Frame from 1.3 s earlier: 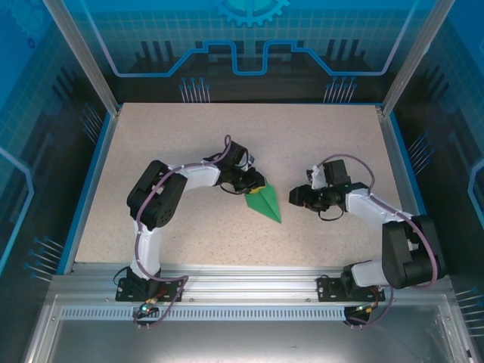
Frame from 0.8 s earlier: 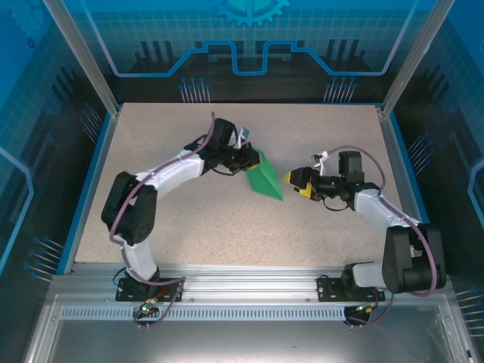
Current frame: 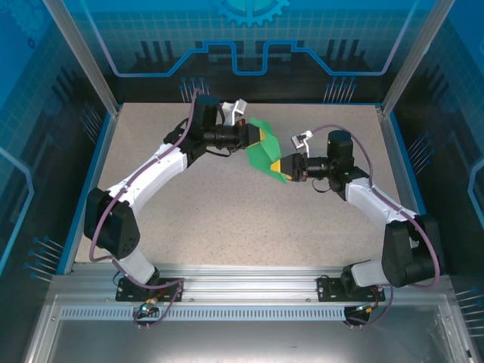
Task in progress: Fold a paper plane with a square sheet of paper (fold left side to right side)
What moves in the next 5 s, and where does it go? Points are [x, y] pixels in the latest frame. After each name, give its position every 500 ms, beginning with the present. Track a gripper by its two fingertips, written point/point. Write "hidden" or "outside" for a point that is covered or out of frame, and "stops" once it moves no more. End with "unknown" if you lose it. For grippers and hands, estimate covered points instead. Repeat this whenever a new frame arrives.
green folded paper: [265, 150] [265, 162] [266, 174] [266, 187] [267, 192] [266, 192] [268, 193] [271, 196] stops
robot's left gripper: [264, 138]/[265, 137] [232, 142]/[247, 138] [187, 152]/[210, 148] [185, 153]/[209, 149] [192, 163]/[216, 158] [235, 188]/[252, 182] [256, 183]/[266, 179] [264, 185]/[264, 185] [264, 185]/[264, 184] [263, 186]/[265, 185] [241, 174]/[255, 174]
robot's right gripper: [272, 167]/[272, 170] [270, 171]/[271, 171] [283, 185]/[284, 184] [275, 192]/[276, 189] [259, 220]/[274, 197] [280, 187]/[302, 187] [286, 189]/[299, 193] [288, 185]/[298, 190] [280, 180]/[288, 185] [280, 185]/[281, 185] [284, 184]/[284, 185]

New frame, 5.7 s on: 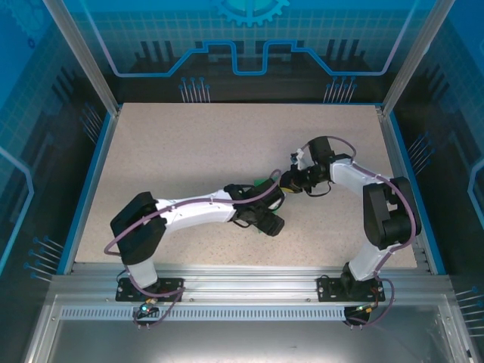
green folded paper: [269, 201] [268, 204] [267, 206] [266, 206] [262, 205] [258, 198] [255, 194] [252, 192] [249, 191] stops
robot's left gripper: [260, 216]/[276, 227] [260, 216]/[273, 225] [262, 220]/[272, 227] [263, 221]/[270, 226] [263, 223]/[267, 225] [260, 212]/[260, 213] [256, 210]/[256, 210] [252, 205]/[252, 205] [248, 203]/[249, 202] stops
robot's right gripper: [278, 187]/[279, 187] [276, 190]/[277, 191] [277, 192]/[279, 193] [276, 191]/[281, 193] [284, 187]/[290, 191] [283, 192]/[292, 197] [270, 198]/[279, 201] [258, 200]/[267, 204] [254, 195]/[263, 199] [250, 192]/[258, 196] [248, 191]/[255, 194]

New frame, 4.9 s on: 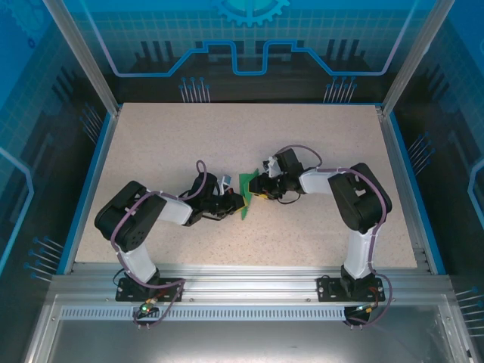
robot's left gripper: [246, 204]/[246, 204] [245, 204]/[246, 203] [241, 203]/[246, 200] [236, 186]/[242, 181] [241, 186]/[244, 182] [242, 186]/[243, 185] [243, 184]/[244, 183] [243, 183]/[243, 183] [241, 183]/[242, 182] stops

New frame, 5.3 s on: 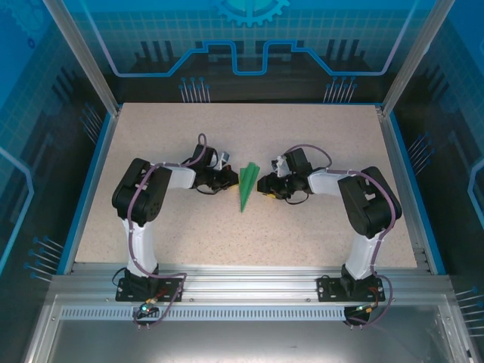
robot's right gripper: [257, 190]/[263, 193] [256, 184]/[262, 187] [251, 174]/[257, 178] [251, 165]/[259, 169] [249, 168]/[259, 173] [247, 168]/[258, 173] [246, 168]/[258, 173] [246, 168]/[258, 173] [246, 168]/[258, 173] [247, 166]/[260, 172] [250, 166]/[254, 169]

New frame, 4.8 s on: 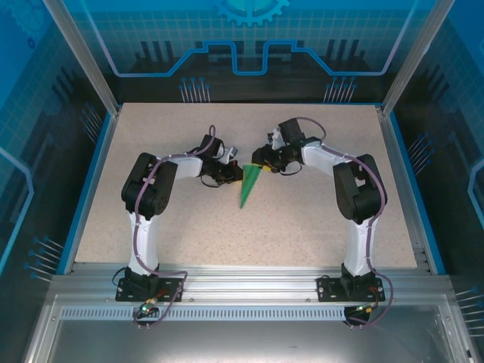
robot's left gripper: [244, 179]/[244, 179] [244, 179]/[245, 179] [244, 179]/[245, 179] [244, 179]/[244, 179] [244, 179]/[244, 179] [233, 182]/[238, 181] [255, 187]/[258, 186] [253, 193]/[256, 192] [251, 198]/[254, 197] [249, 200]/[252, 199] [250, 202]/[252, 201]
robot's right gripper: [252, 163]/[259, 167] [247, 172]/[251, 174] [249, 174]/[253, 176] stops

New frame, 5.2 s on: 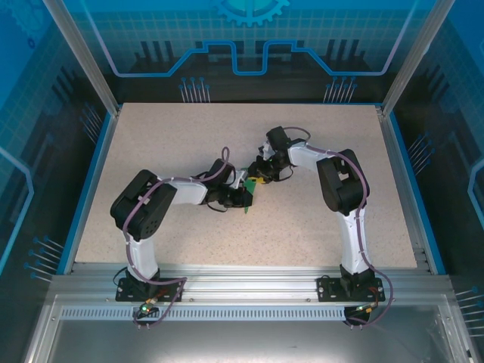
robot's left gripper: [250, 205]/[253, 204] [250, 210]/[252, 210] [249, 216]/[251, 216] [245, 226]/[247, 226] [249, 199]/[252, 199] [249, 206]/[252, 206] stops
robot's right gripper: [249, 179]/[253, 181] [248, 182]/[252, 184] [248, 182]/[252, 184] [247, 181]/[252, 183] [247, 181]/[252, 183] [247, 180]/[252, 182] [252, 182]/[254, 183] [248, 190]/[250, 191] [248, 193]/[250, 194] [249, 185]/[252, 185] [251, 180]/[254, 180]

